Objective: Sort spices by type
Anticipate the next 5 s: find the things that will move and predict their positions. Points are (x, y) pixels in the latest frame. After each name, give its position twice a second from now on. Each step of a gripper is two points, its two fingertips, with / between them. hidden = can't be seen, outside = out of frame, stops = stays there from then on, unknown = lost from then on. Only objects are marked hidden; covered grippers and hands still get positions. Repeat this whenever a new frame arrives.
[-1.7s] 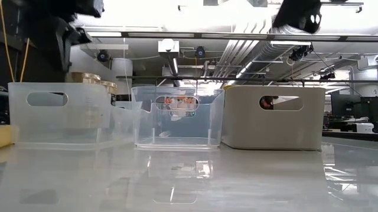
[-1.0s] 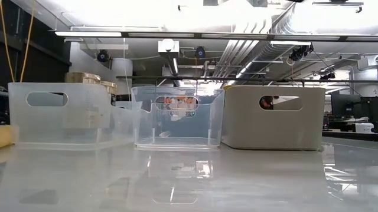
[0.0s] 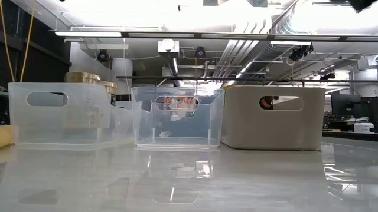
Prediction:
glass spice jar with brown label: hidden hidden hidden (190, 52) (197, 88) (205, 124) stops
robot's left gripper: outside outside outside outside outside outside outside (112, 68)/(112, 68) (113, 99)/(115, 99) (115, 110)/(116, 111) (110, 117)/(110, 117)
robot's right gripper: outside outside outside/(306, 8) (182, 60)/(186, 65) (196, 103)/(200, 107) (198, 109)/(204, 112) (194, 48)/(201, 57) (204, 3)/(214, 19) outside outside outside

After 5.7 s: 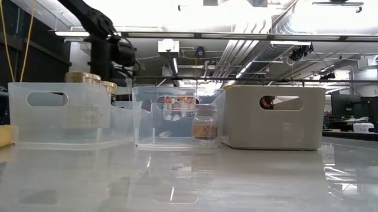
glass spice jar labelled 13(3): hidden hidden hidden hidden hidden hidden (148, 42) (159, 64) (167, 97) (179, 127) (180, 128)
robot's left gripper: (99, 111)/(99, 111) (90, 97)/(90, 97) (103, 101)/(107, 101) (97, 114)/(109, 114) (94, 125)/(106, 127) (100, 122)/(105, 123) (140, 63)/(144, 59) (171, 53)/(172, 46) (169, 98)/(168, 96) (175, 98)/(172, 93) (184, 96)/(171, 95)

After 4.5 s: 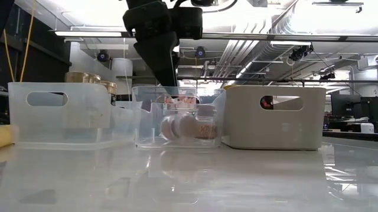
glass spice jar labelled 13(3): (179, 127) (180, 128) (180, 128) (178, 128) (182, 129) (177, 78) (170, 14) (172, 2) (176, 1) (178, 10) (179, 47)
robot's left gripper: (175, 98)/(172, 93) (184, 96)/(171, 95) (192, 98)/(171, 102) (182, 130)/(159, 134) (183, 132)/(167, 136) (174, 100)/(164, 100) (178, 8)/outside (179, 4)/outside (184, 5)/outside (181, 11)/outside (126, 68)/(122, 59)
robot's right gripper: outside outside outside outside outside outside outside outside outside outside (195, 15)/(191, 20)

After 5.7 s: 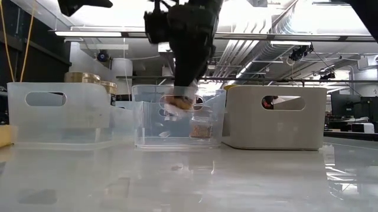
glass spice jar with brown label: (201, 124) (205, 124) stops
glass spice jar labelled 13(3): (181, 99) (192, 115) (193, 123) (191, 124) (187, 124) (184, 124) (180, 124) (177, 123) stops
robot's left gripper: (113, 5)/outside (112, 5)/outside (111, 7)/outside (111, 8)/outside (111, 7)/outside (112, 9)/outside (112, 9)/outside (114, 10)/outside outside outside (102, 17)/(102, 17)
robot's right gripper: (175, 96)/(178, 100) (182, 111)/(190, 116) (179, 110)/(189, 115) (182, 100)/(193, 103) (196, 110)/(197, 110) (206, 112)/(206, 112) (212, 111)/(212, 111) (211, 108)/(211, 108) (208, 57)/(208, 57) outside outside

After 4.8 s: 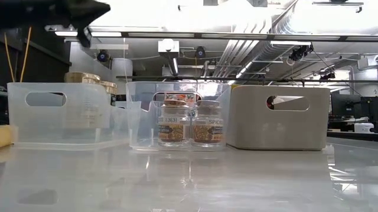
robot's left gripper: (112, 5)/(112, 5) (98, 26)/(98, 26) (98, 27)/(98, 27) (98, 27)/(98, 27) (98, 30)/(98, 30) stops
robot's right gripper: outside outside (297, 27)/(297, 27) (301, 42)/(301, 42) (292, 63)/(292, 63) stops

